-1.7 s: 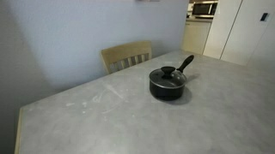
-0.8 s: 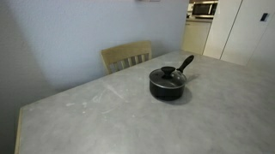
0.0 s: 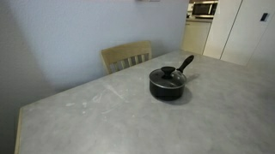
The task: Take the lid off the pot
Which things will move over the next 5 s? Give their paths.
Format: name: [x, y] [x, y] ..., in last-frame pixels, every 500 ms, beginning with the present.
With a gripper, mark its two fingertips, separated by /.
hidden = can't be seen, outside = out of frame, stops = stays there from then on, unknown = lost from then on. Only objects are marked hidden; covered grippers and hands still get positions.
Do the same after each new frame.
gripper: outside outside outside [197, 10]/[213, 12] [181, 19]/[195, 22] [177, 35]/[190, 39] [175, 38]/[188, 42] [170, 52]/[177, 58] [162, 61]/[168, 68] [163, 65]/[168, 73] [167, 69]/[171, 77]

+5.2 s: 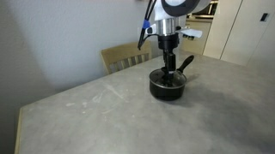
glass lid with black knob: [168, 77] [168, 79] [166, 80] [161, 82] [171, 71] [187, 60] [205, 59] [215, 68] [209, 78] [205, 81] [203, 82]
black saucepan: [168, 83] [169, 84] [167, 86] [162, 90] [160, 92] stops
gripper: [167, 70]/[171, 78] [169, 73]/[171, 76] [167, 74]/[168, 78] [159, 77]/[161, 82] [169, 64]/[170, 68] [187, 52]/[188, 56] [205, 50]/[206, 54] [217, 62]/[217, 66] [210, 72]/[209, 76] [203, 78]/[202, 81] [202, 78]/[201, 81]

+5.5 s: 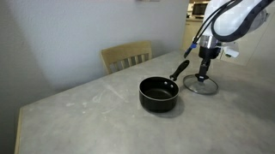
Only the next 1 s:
gripper: [204, 74]/[201, 81] [202, 65]/[199, 73] [204, 51]/[201, 57]

